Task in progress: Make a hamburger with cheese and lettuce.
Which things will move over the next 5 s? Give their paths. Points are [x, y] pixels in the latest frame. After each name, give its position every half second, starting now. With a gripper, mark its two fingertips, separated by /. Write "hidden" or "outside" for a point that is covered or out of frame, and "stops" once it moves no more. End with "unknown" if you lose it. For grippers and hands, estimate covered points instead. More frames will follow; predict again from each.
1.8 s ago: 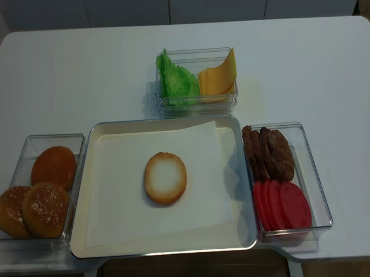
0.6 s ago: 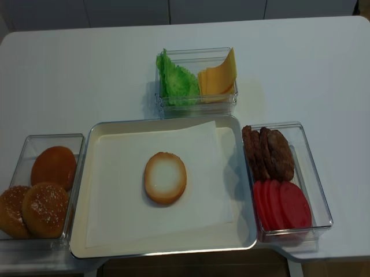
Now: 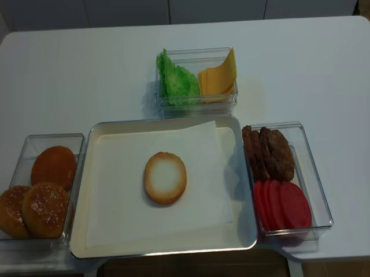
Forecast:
green lettuce leaf: [171, 77] [171, 77] [171, 77] [171, 77] [171, 77] [171, 77] [171, 77] [172, 77] [172, 76] [172, 71] [167, 46]
black robot gripper: outside outside outside [200, 27]/[219, 34] [182, 41]/[199, 48] [163, 55]/[179, 61] [164, 57]/[174, 62] [166, 58]/[170, 61] [166, 58]/[170, 60] [166, 53]/[169, 55] [164, 23]/[167, 25]

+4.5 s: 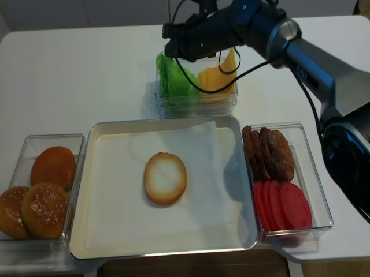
green lettuce leaf: [172, 72] [167, 47] [177, 56] [197, 99] [208, 129] [203, 135] [194, 143] [180, 161] [176, 163] [173, 163] [169, 170]
black robot gripper: [166, 54]/[169, 56] [164, 24]/[167, 27] [172, 24]/[176, 27] [191, 67]/[194, 71] [203, 102]/[205, 106] [196, 111]/[198, 116] [184, 122]/[186, 126] [164, 144]/[167, 149] [160, 144]/[162, 149] [157, 141]/[159, 146] [156, 143]/[166, 152]

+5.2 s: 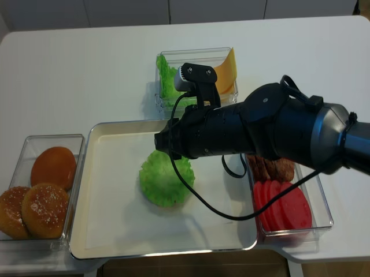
black robot gripper: [156, 145]/[173, 158] [159, 142]/[176, 154] [182, 128]/[197, 139] [259, 110]/[271, 120] [301, 107]/[313, 123] [338, 114]/[354, 136] outside outside outside outside outside

